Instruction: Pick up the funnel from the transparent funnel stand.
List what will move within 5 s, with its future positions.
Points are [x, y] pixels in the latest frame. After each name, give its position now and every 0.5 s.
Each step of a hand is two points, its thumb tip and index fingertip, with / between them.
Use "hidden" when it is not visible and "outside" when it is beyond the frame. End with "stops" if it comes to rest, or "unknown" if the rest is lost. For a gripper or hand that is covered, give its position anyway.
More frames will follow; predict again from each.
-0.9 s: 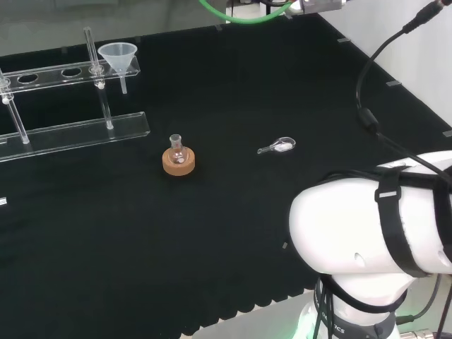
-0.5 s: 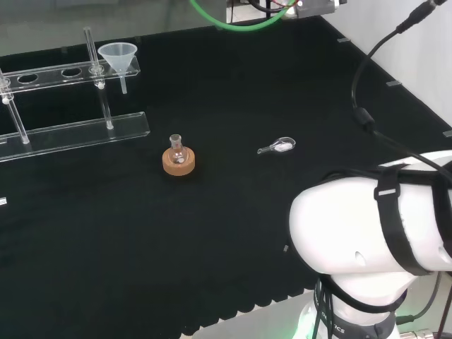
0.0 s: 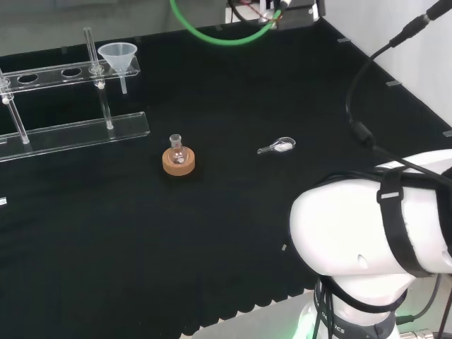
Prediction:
translucent plastic funnel: [119, 61] [119, 61] [119, 61] [119, 61] [119, 61] [119, 61] [119, 61] [120, 60] [122, 59] [121, 63] [120, 51]
robot hand: outside outside outside outside [81, 12]/[108, 8] [92, 39]/[118, 29] [91, 50]/[117, 35] [92, 59]/[118, 40] [96, 65]/[123, 45] [99, 69]/[124, 50] [104, 63]/[125, 41]

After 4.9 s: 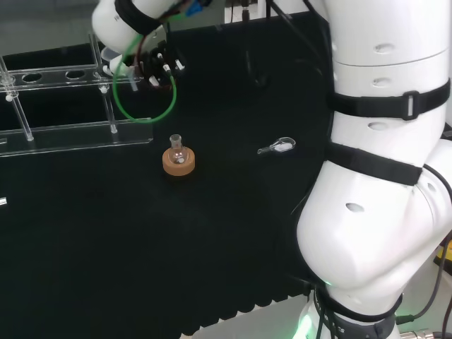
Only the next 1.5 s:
translucent plastic funnel: [123, 59] [108, 20] [119, 11] [130, 1]
robot hand: [105, 70]/[127, 48] [97, 36]/[117, 13] outside outside

